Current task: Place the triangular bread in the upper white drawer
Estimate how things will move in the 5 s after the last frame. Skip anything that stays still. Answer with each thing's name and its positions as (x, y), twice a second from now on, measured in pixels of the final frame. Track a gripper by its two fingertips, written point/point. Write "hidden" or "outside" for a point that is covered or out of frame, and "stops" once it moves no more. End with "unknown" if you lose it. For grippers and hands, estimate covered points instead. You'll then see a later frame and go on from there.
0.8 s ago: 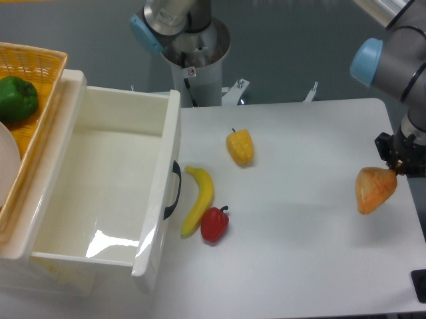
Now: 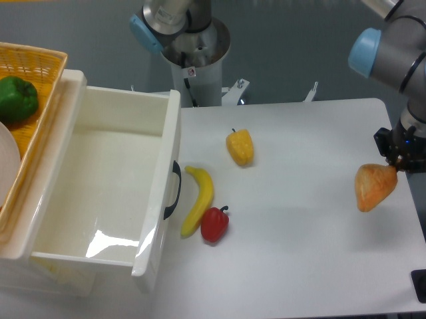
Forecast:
triangular bread: (375, 186) (351, 181) (327, 176) (281, 174) (218, 175) (167, 177) (141, 184) (116, 190) (112, 205) (125, 226) (125, 226)
gripper: (394, 170)/(394, 170) (378, 166)/(378, 166) (351, 155)/(351, 155) (294, 152)/(293, 152) (236, 154)/(235, 154) (177, 158)/(176, 157) (148, 162)/(147, 161) (131, 176)/(121, 168) (140, 183)/(104, 158) (140, 183)/(104, 158) (150, 182)/(111, 158)

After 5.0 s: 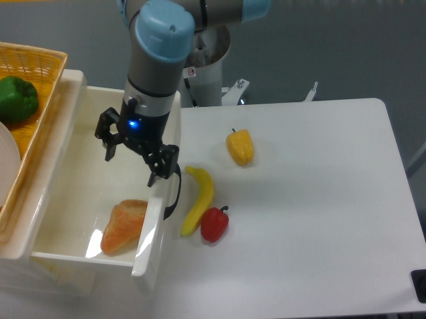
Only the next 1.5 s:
gripper: (150, 182)/(111, 158) (209, 185)/(164, 167) (275, 167)/(237, 147) (309, 160)/(276, 138)

